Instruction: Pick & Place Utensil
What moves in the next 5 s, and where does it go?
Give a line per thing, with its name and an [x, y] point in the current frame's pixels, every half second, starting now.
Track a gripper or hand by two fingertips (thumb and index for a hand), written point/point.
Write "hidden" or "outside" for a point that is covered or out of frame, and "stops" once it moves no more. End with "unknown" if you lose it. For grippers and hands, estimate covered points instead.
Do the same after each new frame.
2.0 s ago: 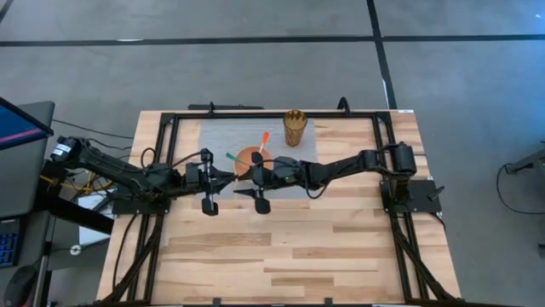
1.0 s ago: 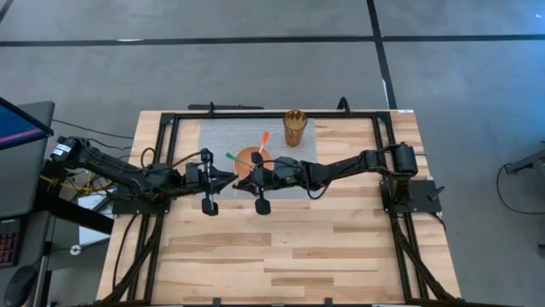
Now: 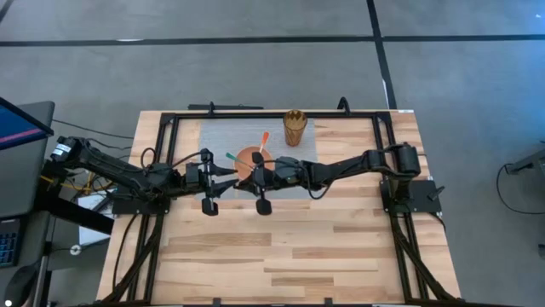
yellow straw: [238, 177] [255, 152] [271, 128] [287, 104] [286, 107] hidden [305, 115] stops
left gripper: [238, 171]/[239, 180] [238, 171]/[239, 180] [238, 171]/[239, 181] [238, 171]/[239, 181] [238, 171]/[239, 181] [234, 166]/[235, 177] [213, 152]/[215, 162] [193, 147]/[196, 155] [197, 161]/[200, 170] [200, 165]/[202, 173] [203, 168]/[204, 176]
right gripper: [233, 186]/[233, 188] [252, 159]/[252, 161] [270, 132]/[270, 135] [289, 106]/[289, 108] [285, 105]/[284, 110] [289, 117]/[286, 125] [308, 145]/[307, 153] [333, 155]/[333, 163] [354, 158]/[354, 165] [349, 164]/[350, 172] [345, 166]/[346, 173]

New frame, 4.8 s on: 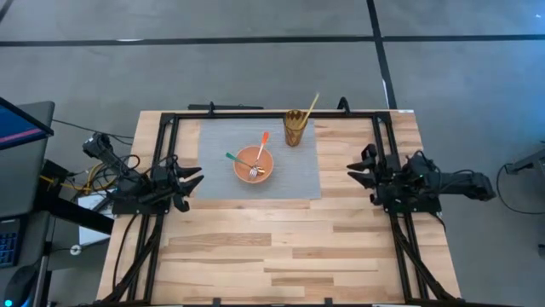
human hand: outside outside outside outside outside outside outside outside outside [0, 291]/[10, 281] [1, 280]/[19, 266]

